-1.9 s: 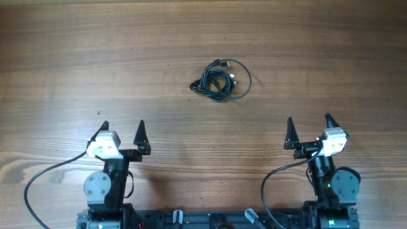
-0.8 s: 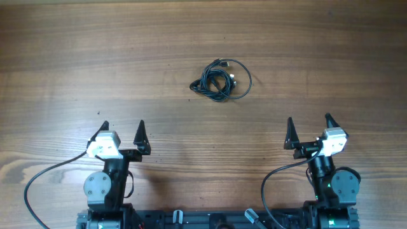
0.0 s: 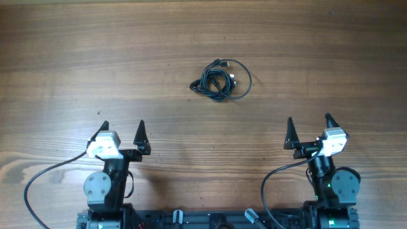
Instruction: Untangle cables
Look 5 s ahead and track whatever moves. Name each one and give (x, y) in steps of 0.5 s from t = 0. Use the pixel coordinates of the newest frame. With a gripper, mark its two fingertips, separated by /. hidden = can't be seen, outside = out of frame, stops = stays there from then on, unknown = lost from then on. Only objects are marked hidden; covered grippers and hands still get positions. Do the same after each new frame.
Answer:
thick black cable: (223, 81) (223, 81) (223, 81) (223, 81) (223, 81) (224, 86) (220, 86) (211, 77) (206, 78) (207, 72) (212, 70)
thin black cable: (216, 81) (216, 81) (216, 81) (216, 81) (216, 81) (217, 85) (214, 80) (208, 67) (205, 67) (201, 62) (204, 65)
thin black cable: (216, 83) (216, 83) (216, 83) (216, 83) (216, 83) (217, 87) (214, 82) (207, 69) (205, 69) (200, 64) (204, 67)
robot's left gripper: (108, 122)/(141, 121) (108, 122)/(141, 121) (109, 94)/(142, 90) (134, 56)/(160, 50) (189, 81)/(205, 75) (193, 98)/(201, 89) (200, 78)/(200, 78) (196, 50)/(196, 50) (198, 51)/(199, 51) (189, 45)/(189, 45) (199, 52)/(199, 52)
robot's right gripper: (290, 118)/(325, 114) (289, 118)/(323, 115) (287, 101)/(317, 92) (268, 54)/(292, 51) (265, 66)/(286, 64) (264, 68)/(285, 68) (264, 60)/(285, 58) (218, 59)/(234, 57) (220, 81)/(232, 78) (219, 74)/(220, 74) (218, 60)/(232, 64)

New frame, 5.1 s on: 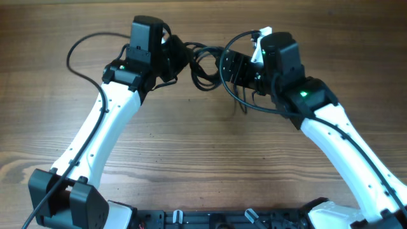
thick black cable: (213, 70) (217, 56) (217, 66) (211, 86) (207, 78) (204, 73) (202, 73) (200, 73) (222, 73) (232, 89) (229, 110)
thin black cable: (205, 66) (213, 55) (213, 66) (206, 87) (204, 79) (203, 75) (201, 75) (200, 75) (208, 77) (217, 95) (224, 119)
thin black cable: (205, 68) (212, 56) (212, 67) (205, 87) (203, 80) (202, 76) (200, 76) (198, 76) (207, 76) (217, 94) (224, 119)
robot's left gripper: (190, 53)/(190, 53) (194, 66)/(194, 66) (198, 67)/(198, 66) (175, 78)/(175, 78) (167, 79)/(167, 78) (178, 81)/(178, 81) (167, 74)/(167, 74) (170, 82)/(170, 82) (164, 82)/(164, 82) (165, 86)/(166, 82) (187, 92)/(197, 90)
robot's right gripper: (218, 62)/(238, 68) (217, 67)/(233, 70) (225, 74)/(226, 74) (242, 93)/(243, 92) (229, 74)/(243, 76) (212, 65)/(226, 68) (214, 59)/(231, 63) (205, 75)/(215, 77) (251, 65)/(251, 65) (266, 68)/(266, 68) (243, 53)/(255, 57)

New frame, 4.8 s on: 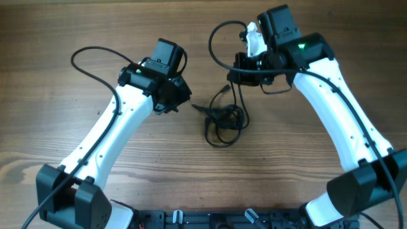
thick black cable: (226, 113) (234, 104) (209, 77) (194, 58) (199, 58) (216, 49) (226, 49) (228, 86) (236, 102) stops
thin black cable: (224, 121) (224, 116) (207, 96) (201, 84) (207, 87) (200, 78) (204, 71) (214, 95) (220, 106) stops
thin black cable: (224, 121) (223, 116) (205, 97) (198, 86) (204, 89) (198, 79) (202, 73) (212, 97) (219, 107) stops
robot's left gripper: (174, 101)/(183, 95) (225, 106)/(235, 114) (219, 112)/(220, 113) (208, 71)/(208, 70) (213, 73)/(213, 73) (205, 64)/(206, 64) (207, 72)/(207, 72) (216, 83)/(217, 83) (194, 85)/(214, 85) (213, 93)/(218, 94) (215, 95)/(218, 95)
robot's right gripper: (229, 77)/(230, 77) (275, 55)/(294, 67) (269, 62)/(288, 72) (209, 55)/(223, 57) (203, 55)/(209, 57) (231, 58)/(231, 58) (281, 36)/(281, 37) (262, 46)/(285, 54) (262, 48)/(288, 55) stops

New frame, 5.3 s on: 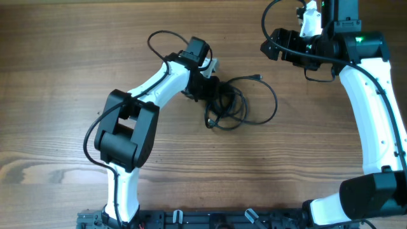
thick black cable: (238, 104) (207, 46) (208, 48) (220, 57) (232, 75) (223, 90) (221, 98) (223, 101) (204, 79) (184, 51) (187, 49)
thin black cable: (223, 107) (202, 59) (206, 62) (233, 63) (263, 76) (247, 107) (240, 119) (240, 119) (222, 108) (226, 109) (228, 110)
thin black cable: (223, 108) (203, 60) (207, 62) (232, 64) (261, 77) (245, 106) (238, 118) (238, 118) (220, 107) (223, 106) (224, 107)
robot's left gripper: (215, 97)/(215, 97) (191, 54)/(191, 54) (198, 56)/(198, 56) (193, 57)/(193, 57) (167, 51)/(167, 51) (162, 60)/(163, 60) (206, 89)/(217, 88) (209, 100)/(213, 98) (187, 37)/(187, 37) outside outside
robot's right gripper: (262, 48)/(288, 56) (236, 47)/(252, 51) (213, 56)/(228, 60) (274, 45)/(275, 45) (280, 58)/(281, 58) (221, 75)/(249, 79) (278, 51)/(305, 60) (278, 51)/(305, 60) (250, 45)/(276, 48) (215, 51)/(232, 47) (171, 60)/(172, 60)

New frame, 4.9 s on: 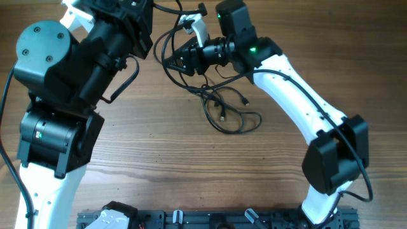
thick black cable: (183, 51) (202, 43) (221, 35) (249, 40) (342, 66) (374, 76) (383, 97) stops
thin black cable: (226, 109) (232, 114) (238, 119) (236, 121) (229, 122) stops
thin black cable: (223, 106) (229, 111) (235, 115) (232, 116) (226, 117) stops
robot's left gripper: outside (136, 34)/(136, 33) (133, 52)/(148, 39) (133, 58)/(152, 43) (134, 59)/(152, 44) (137, 63)/(155, 48) (145, 64)/(164, 51) (189, 107)/(199, 100) (172, 103)/(189, 89) (175, 118)/(194, 99) (175, 125)/(190, 107)
robot's right gripper: (166, 63)/(173, 56) (250, 17)/(250, 17) outside outside outside outside (386, 3)/(404, 29) outside/(344, 11) stops

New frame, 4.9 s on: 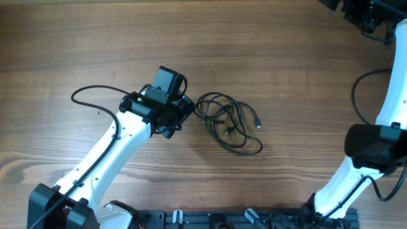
thin black cable: (228, 122) (228, 122) (228, 122) (228, 122) (220, 110) (181, 48) (183, 53) (184, 66) (203, 66) (221, 66) (243, 67)
thin black cable: (225, 118) (225, 118) (225, 118) (225, 118) (218, 110) (182, 73) (187, 72) (187, 90) (207, 89) (226, 89) (250, 95)
robot's left gripper: (175, 125)/(191, 107) (182, 127)/(195, 113) (186, 124)/(197, 111) (191, 118)/(199, 109) (196, 106)/(196, 105) (172, 18)/(172, 18) (169, 22)/(169, 22) (179, 14)/(179, 14) (179, 27)/(179, 27) (154, 63)/(153, 63) (131, 96)/(145, 64)
robot's right gripper: outside/(344, 14) outside/(344, 14) outside/(344, 15) outside/(344, 15) outside/(336, 14) (253, 18)/(266, 21) (210, 51)/(226, 53) (187, 61)/(198, 56) (200, 71)/(205, 61) (207, 65)/(208, 64) (270, 13)/(270, 13)

